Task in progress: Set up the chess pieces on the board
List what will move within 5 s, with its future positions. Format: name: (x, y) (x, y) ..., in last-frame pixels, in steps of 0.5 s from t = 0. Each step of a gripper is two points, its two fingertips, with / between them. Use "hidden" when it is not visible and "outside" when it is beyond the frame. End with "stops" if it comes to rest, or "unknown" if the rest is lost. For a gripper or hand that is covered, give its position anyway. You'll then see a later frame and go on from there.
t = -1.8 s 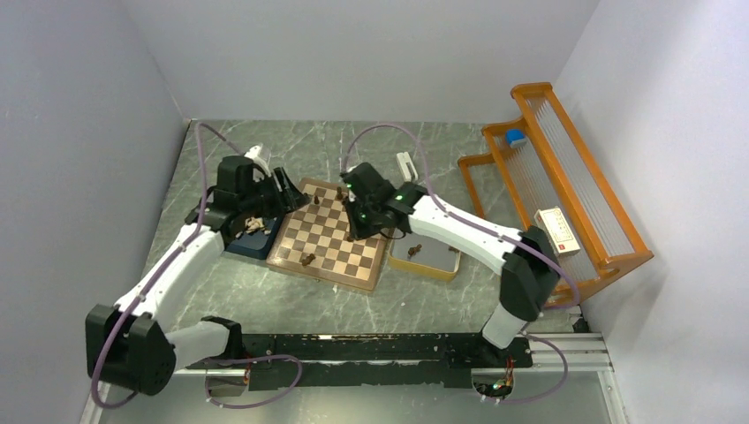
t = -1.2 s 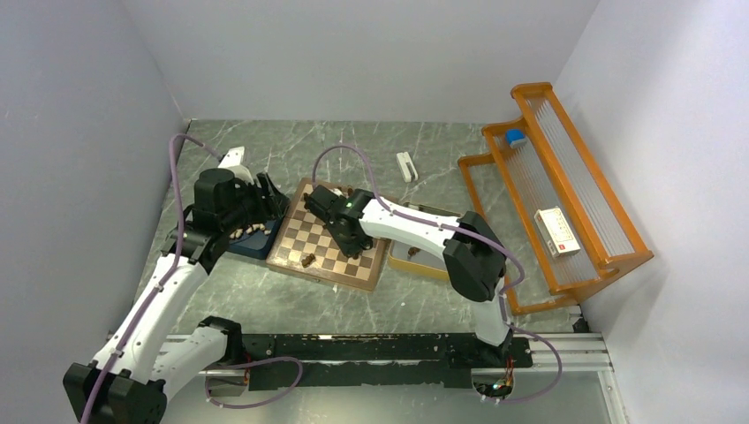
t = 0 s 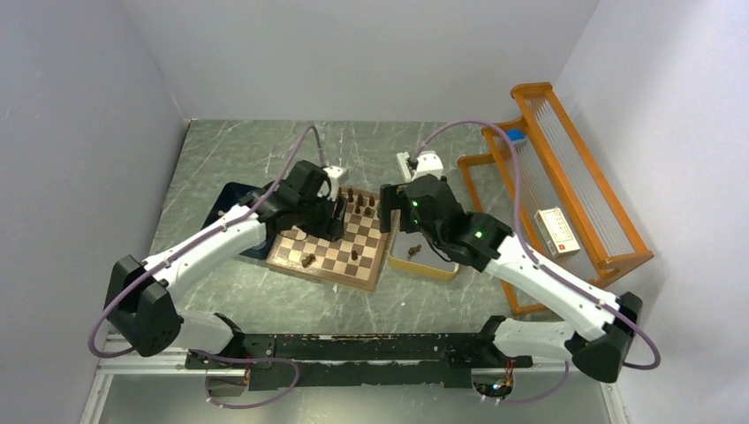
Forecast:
dark brown chess piece: (355, 254) (355, 254) (355, 254) (353, 253) hidden (329, 178) (327, 185) (329, 193) stops
robot's left gripper: (326, 228)/(344, 235) (348, 248)/(359, 254) (352, 248)/(358, 252) (355, 247)/(356, 248) (349, 201)/(350, 202) (331, 172)/(332, 172) (329, 180)/(330, 180) (331, 187)/(332, 187) stops
robot's right gripper: (380, 210)/(417, 204) (402, 201)/(440, 200) (404, 200)/(441, 199) (404, 202)/(441, 201) (404, 204)/(441, 203) stops

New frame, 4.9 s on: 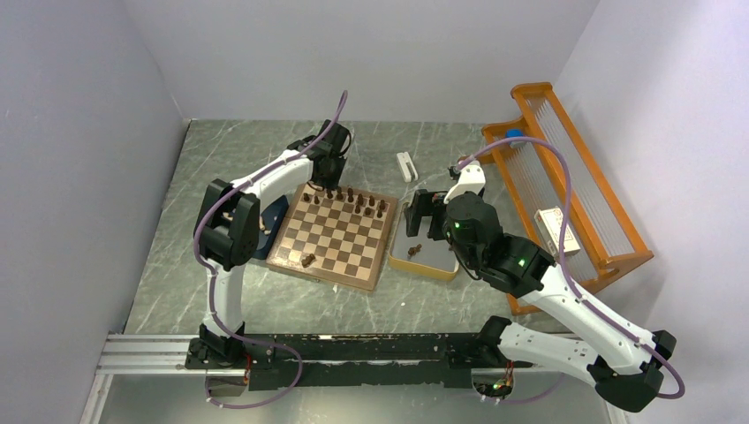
dark brown chess knight: (308, 260) (308, 260) (308, 260) (308, 260) (308, 260) (309, 259) (313, 253) (316, 231) (316, 226) (317, 225) (318, 194)
robot's left gripper: (329, 186)/(332, 188) (327, 178)/(339, 182) (278, 176)/(303, 175) (251, 205)/(276, 196) (257, 214)/(280, 205) (260, 220)/(282, 212) (273, 222)/(288, 216) (296, 226)/(307, 222) (307, 228)/(316, 225) (316, 226)/(316, 226) (315, 193)/(316, 193)
robot's right gripper: (407, 208)/(445, 206) (400, 210)/(437, 206) (358, 242)/(378, 223) (331, 262)/(332, 247) (313, 260)/(310, 247) (310, 263)/(307, 255) (321, 255)/(320, 251) (317, 233)/(318, 229) (317, 227)/(318, 223) (318, 228)/(319, 223) (328, 243)/(340, 210)

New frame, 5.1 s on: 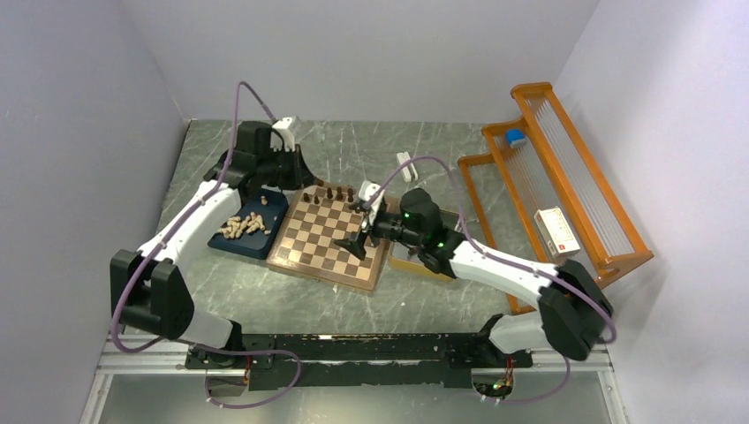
robot's left gripper: (316, 181)/(317, 181) (316, 169)/(317, 169) (323, 182)/(324, 182) (322, 191)/(323, 191) (322, 191)/(323, 192) (323, 189)/(324, 189) (321, 189)/(324, 190) (321, 177)/(330, 180) (336, 163)/(347, 166) (386, 185)/(395, 190) (408, 206)/(416, 212)
robot's right gripper: (334, 240)/(348, 207) (361, 233)/(384, 204) (378, 231)/(404, 207) (380, 230)/(407, 207) (380, 232)/(407, 209) (380, 234)/(408, 211) (380, 234)/(408, 211) (378, 234)/(406, 213) (396, 216)/(430, 205) (424, 201)/(459, 197) (443, 195)/(478, 195)

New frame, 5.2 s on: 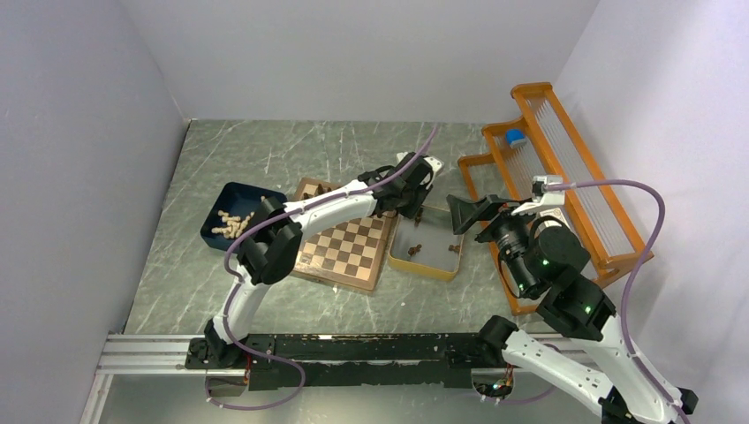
dark brown chess rook: (419, 214) (419, 214) hidden hidden hidden hidden hidden hidden hidden (305, 183) (308, 186)
robot's left gripper: (411, 207)/(418, 212) (417, 209)/(424, 214) (419, 215)/(425, 220) (420, 215)/(426, 220) (422, 215)/(425, 218) (426, 214)/(429, 217) (422, 198)/(425, 200) (381, 177)/(385, 179) (316, 157)/(320, 158) (303, 172)/(307, 172) (308, 182)/(312, 182)
robot's right gripper: (451, 193)/(485, 194) (456, 193)/(490, 195) (457, 193)/(491, 194) (458, 194)/(492, 195) (460, 195)/(493, 197) (453, 192)/(487, 192) (446, 193)/(483, 192) (434, 197)/(470, 195) (415, 211)/(450, 209) (406, 215)/(441, 211) (406, 215)/(441, 211)

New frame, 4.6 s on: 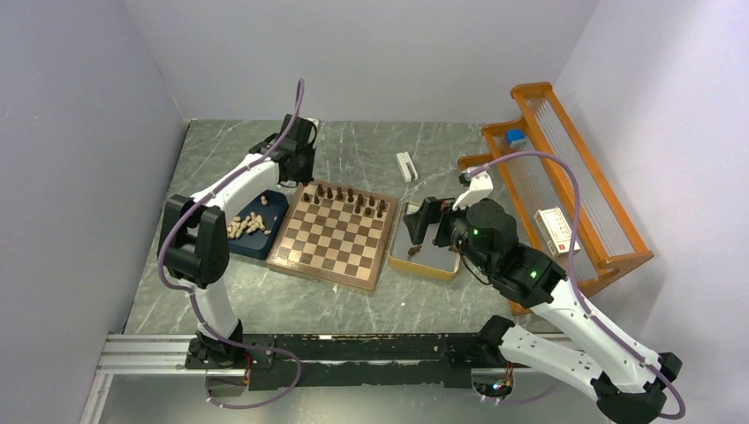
robot's left gripper: (304, 177)/(308, 177) (308, 183)/(312, 184) (309, 185)/(313, 186) (310, 183)/(314, 184) (311, 183)/(314, 183) (309, 183)/(315, 185) (310, 174)/(320, 176) (298, 151)/(325, 156) (296, 208)/(324, 219) (286, 211)/(316, 222) (280, 209)/(311, 219)
robot's right gripper: (406, 215)/(441, 211) (406, 216)/(441, 211) (405, 216)/(440, 211) (406, 216)/(440, 211) (405, 218)/(439, 212) (398, 221)/(432, 214) (393, 224)/(426, 219) (398, 225)/(429, 223) (403, 233)/(419, 231) (422, 237)/(432, 237) (409, 244)/(417, 244)

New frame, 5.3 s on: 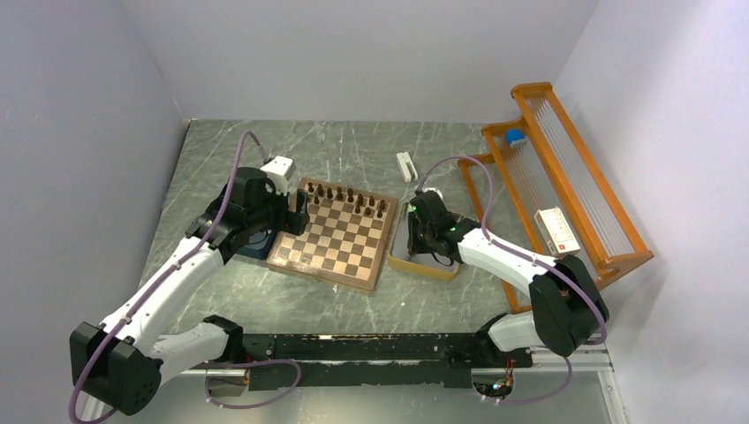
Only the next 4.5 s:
robot's left gripper: (277, 207)/(309, 218) (270, 204)/(303, 213) (269, 203)/(302, 213) (267, 202)/(301, 212) (264, 200)/(298, 209) (246, 195)/(284, 201) stops
robot's right gripper: (409, 245)/(417, 244) (408, 249)/(415, 249) (411, 250)/(414, 249) (413, 241)/(416, 240) (396, 217)/(399, 217) (356, 213)/(360, 212) (342, 211)/(345, 210) (342, 209)/(345, 208) (343, 211)/(346, 210) (348, 207)/(351, 206)

